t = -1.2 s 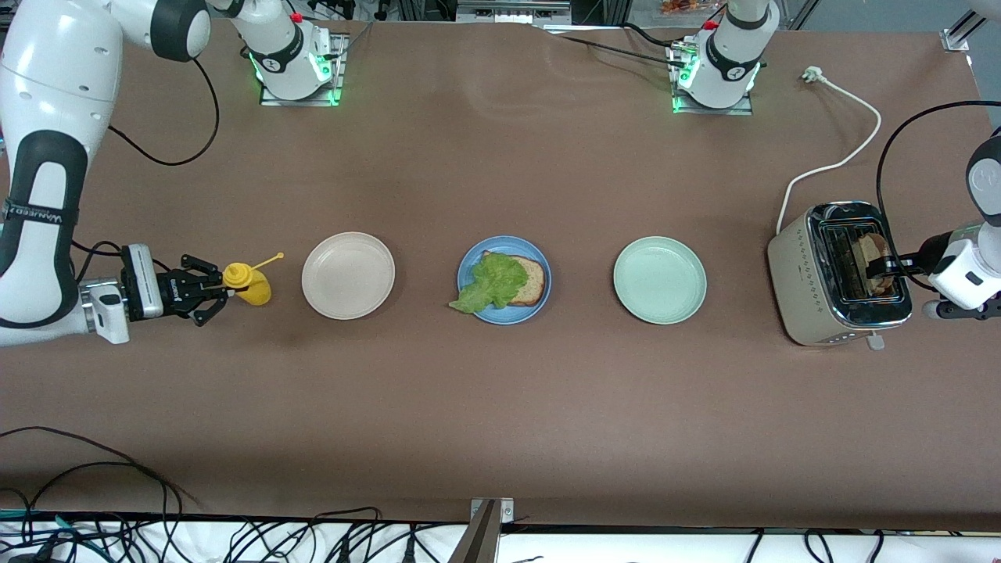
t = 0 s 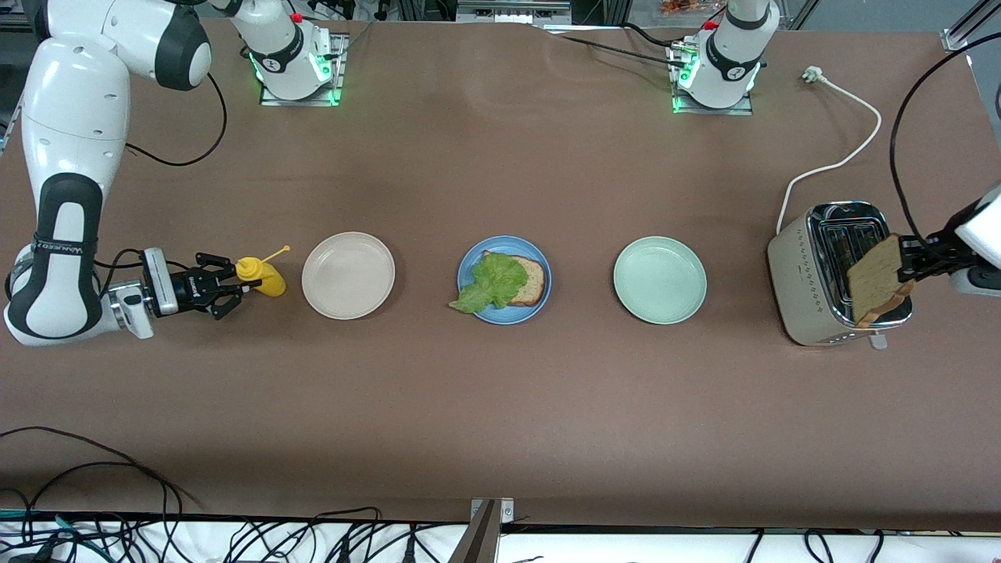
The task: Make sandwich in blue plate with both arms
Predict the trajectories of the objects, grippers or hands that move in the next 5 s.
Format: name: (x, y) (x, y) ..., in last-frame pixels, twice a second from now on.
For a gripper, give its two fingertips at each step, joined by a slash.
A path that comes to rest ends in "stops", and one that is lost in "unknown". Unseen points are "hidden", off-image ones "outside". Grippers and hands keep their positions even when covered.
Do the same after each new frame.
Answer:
toasted bread slice: (877, 280) (792, 287) (666, 267) (582, 238) (538, 238) (493, 239) (493, 250) (494, 261) (497, 272) (505, 283) (508, 285)
robot's left gripper: (903, 276)/(908, 277) (810, 274)/(816, 276) (672, 249)/(677, 250) (588, 222)/(592, 224) (527, 235)/(531, 237) (498, 241)/(502, 243) (493, 262)/(497, 263) (506, 276)/(509, 277) (512, 276)/(518, 278) (513, 279)/(541, 288) (529, 274)/(565, 286)
robot's right gripper: (261, 280)/(257, 269) (257, 292)/(246, 256) (227, 289)/(215, 248) (212, 279)/(202, 236) (218, 277)/(223, 237) (199, 273)/(225, 241) (182, 260)/(229, 242) (167, 243)/(214, 241) (123, 222)/(178, 223) (82, 185)/(140, 187) (59, 175)/(119, 178)

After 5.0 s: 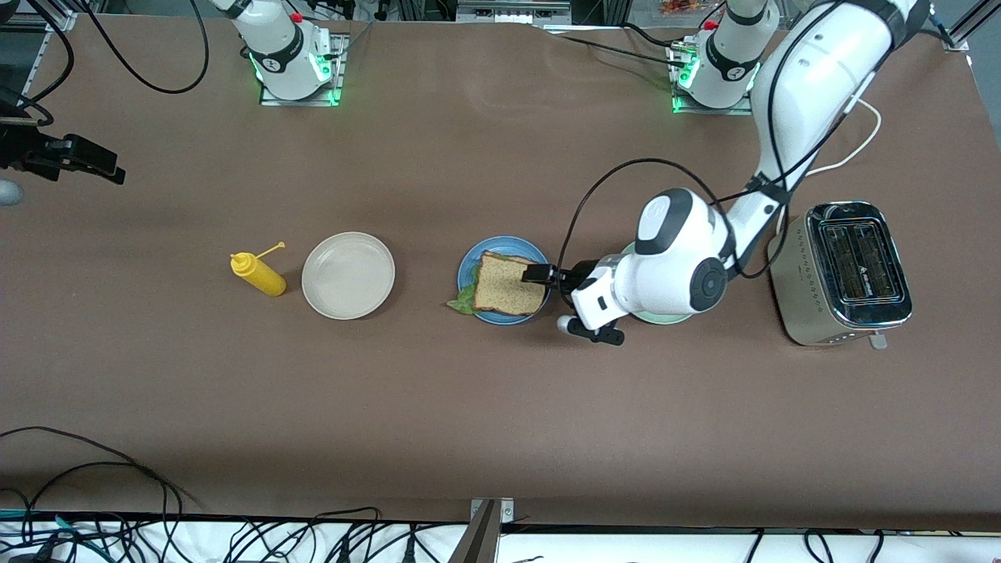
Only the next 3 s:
robot's left gripper: (526, 275)/(561, 287) (600, 256)/(643, 270) (697, 233)/(753, 245) (802, 193)/(865, 204) (836, 165)/(903, 173) (841, 170)/(910, 177) (839, 180)/(907, 186)
robot's right gripper: (59, 175)/(120, 178) (52, 175)/(114, 178) (43, 182)/(107, 185) (44, 191)/(107, 194) stops

